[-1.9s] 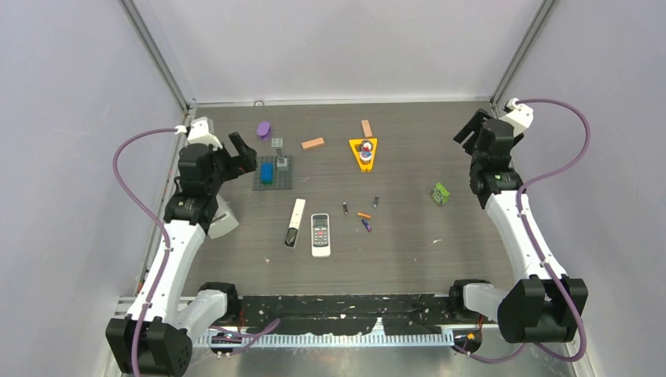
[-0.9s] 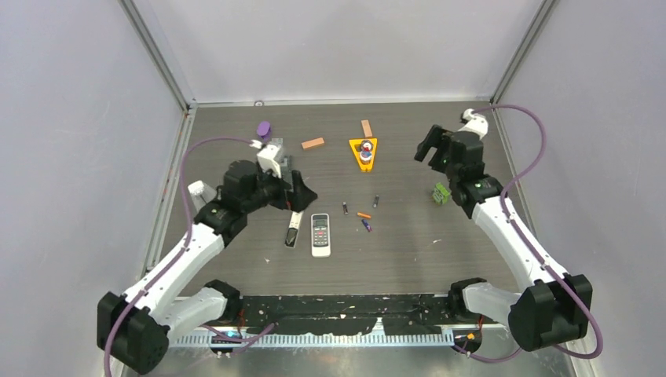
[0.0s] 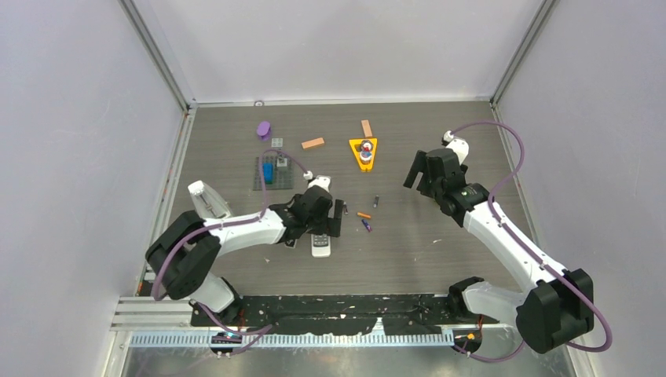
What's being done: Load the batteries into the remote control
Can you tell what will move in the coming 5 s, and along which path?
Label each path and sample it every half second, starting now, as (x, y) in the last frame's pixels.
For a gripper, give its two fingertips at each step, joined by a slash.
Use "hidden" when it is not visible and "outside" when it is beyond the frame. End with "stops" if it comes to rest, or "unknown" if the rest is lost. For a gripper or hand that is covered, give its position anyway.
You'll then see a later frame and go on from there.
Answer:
white remote control: (321, 234) (321, 234) (320, 233) (316, 173) (321, 143) (327, 139) (325, 132) (327, 128) (328, 134) (329, 143) (329, 151)
robot's left gripper: (312, 222)/(339, 227) (311, 224)/(336, 227) (314, 220)/(330, 223) (307, 144)/(323, 145) (325, 126)/(334, 130) (330, 119)/(336, 127) (328, 111)/(334, 118) (331, 108)/(335, 114) (331, 106)/(335, 112) (320, 117)/(336, 125) (315, 132)/(331, 134)
robot's right gripper: (411, 177)/(438, 186) (410, 182)/(438, 191) (398, 183)/(427, 190) (374, 158)/(397, 156) (338, 150)/(347, 140) (330, 153)/(332, 141) (327, 155)/(328, 142) (319, 150)/(315, 138) (315, 147)/(312, 140) (312, 153)/(322, 144) (324, 173)/(338, 156)

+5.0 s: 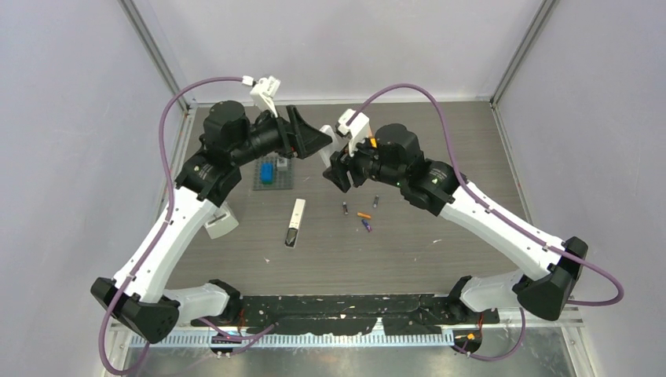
white remote control: (329, 151) (327, 158) (325, 154) (320, 142) (317, 137) (318, 137) (319, 139) (317, 138) stops
robot's left gripper: (316, 134)/(332, 137) (324, 155)/(328, 156) (317, 153)/(321, 153) (306, 135)/(308, 135) (302, 130)/(303, 127) stops
robot's right gripper: (324, 173)/(339, 157) (328, 183)/(341, 164) (326, 183)/(349, 156) (341, 144)/(361, 139) (330, 136)/(335, 141) (330, 136)/(331, 139) (335, 140)/(335, 142) (336, 139)/(339, 144) (340, 137)/(341, 140) stops

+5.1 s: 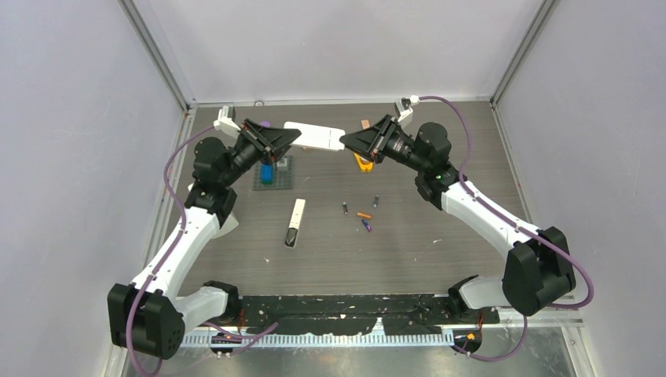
white remote control: (314, 136) (310, 143) (305, 150) (307, 155) (310, 158) (313, 162) (318, 171) (322, 180) (320, 175) (313, 163) (310, 160)
white battery cover: (336, 140) (353, 148) (374, 161) (403, 208) stops
robot's left gripper: (297, 133)/(298, 130) (294, 138)/(296, 135) (292, 145)/(294, 143) (295, 151)/(297, 149) (298, 153)/(300, 152) (300, 155)/(302, 154) (307, 163)/(309, 164) (311, 171)/(311, 173) (311, 167)/(311, 170) (316, 143)/(316, 147) (316, 139)/(316, 139)
robot's right gripper: (342, 138)/(342, 140) (342, 140)/(343, 141) (373, 160)/(374, 161) (401, 203)/(403, 203) (396, 204)/(409, 207) (364, 206)/(376, 204) (341, 202)/(353, 188) (331, 188)/(337, 168) (323, 188)/(324, 184) (313, 168)/(313, 166) (311, 164)/(311, 163)

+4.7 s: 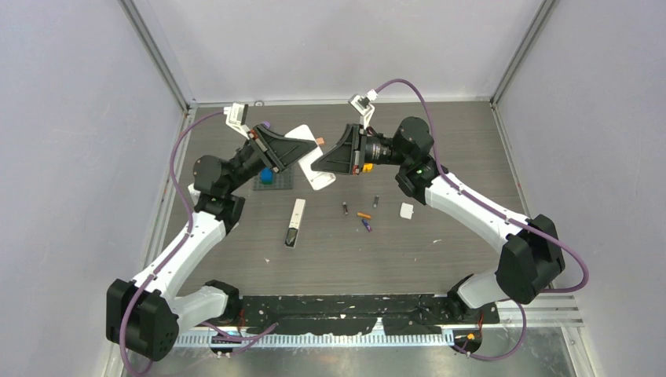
white remote control: (310, 157) (309, 162) (304, 168) (292, 173) (290, 174) (290, 174) (292, 174) (298, 176) (304, 183) stops
robot's left gripper: (316, 141)/(316, 142) (316, 139)/(316, 139) (305, 151)/(307, 151) (295, 159)/(299, 159) (293, 161)/(296, 160) (292, 161)/(296, 160) (293, 162)/(296, 161) (305, 163)/(308, 162) (315, 173)/(317, 170) stops
robot's right gripper: (312, 166)/(311, 165) (311, 163)/(311, 162) (329, 163)/(337, 159) (338, 205)/(353, 200) (339, 205)/(352, 200) (343, 207)/(349, 205) (344, 205)/(347, 204) (332, 172)/(335, 171) (305, 190)/(307, 186) (298, 202)/(299, 198) (298, 206)/(298, 202)

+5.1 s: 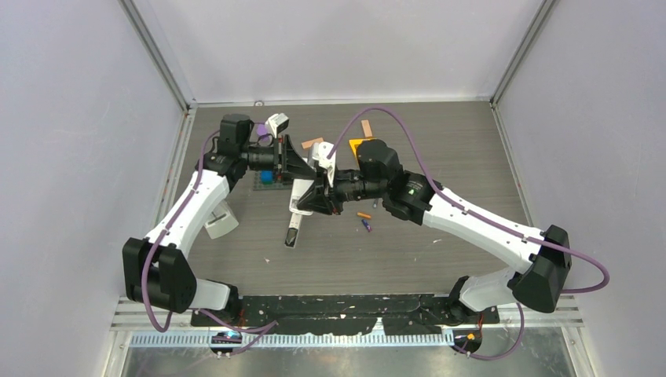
white remote control: (304, 187) (303, 186) (306, 182) (309, 171) (310, 165) stops
small black battery: hidden (300, 205) (304, 202) (310, 192) (311, 186) hidden hidden hidden hidden hidden hidden
robot's left gripper: (317, 178)/(318, 175) (317, 177)/(318, 174) (317, 174)/(318, 171) (320, 159)/(321, 156) (321, 152)/(322, 149) stops
robot's right gripper: (298, 206)/(299, 202) (297, 213)/(299, 202) (297, 213)/(307, 184) (316, 175)/(336, 165) (307, 177)/(326, 178) (296, 179)/(314, 181) (298, 184)/(311, 186) (300, 185)/(309, 187) (295, 185)/(309, 187) (302, 180)/(312, 183) (306, 181)/(311, 184)

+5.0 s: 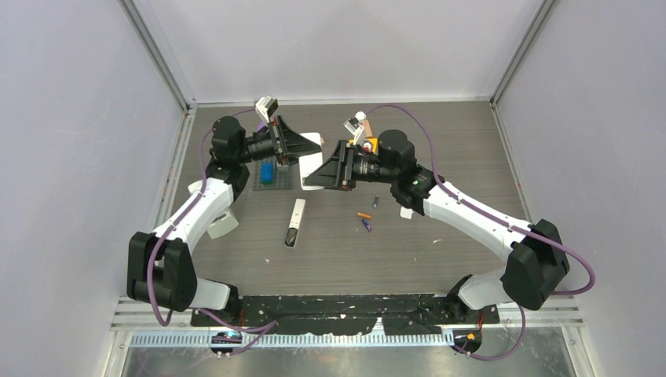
white remote control: (311, 161) (311, 161) (310, 159) (309, 158) (308, 160) (305, 169) (304, 179) stops
small black battery: hidden (311, 183) (311, 182) (310, 182) (309, 185) (307, 194) (306, 201) stops
robot's left gripper: (321, 150)/(321, 147) (321, 149)/(321, 146) (321, 145)/(320, 143) (320, 144)/(320, 142) (319, 146)/(319, 145) (314, 158)/(315, 158) (310, 170)/(312, 168) stops
robot's right gripper: (306, 181)/(311, 183) (307, 182)/(309, 183) (307, 181)/(311, 182) (307, 183)/(316, 183) (319, 177)/(331, 177) (348, 188)/(366, 185) (362, 230)/(376, 225) (359, 220)/(373, 214) (359, 218)/(373, 211) stops

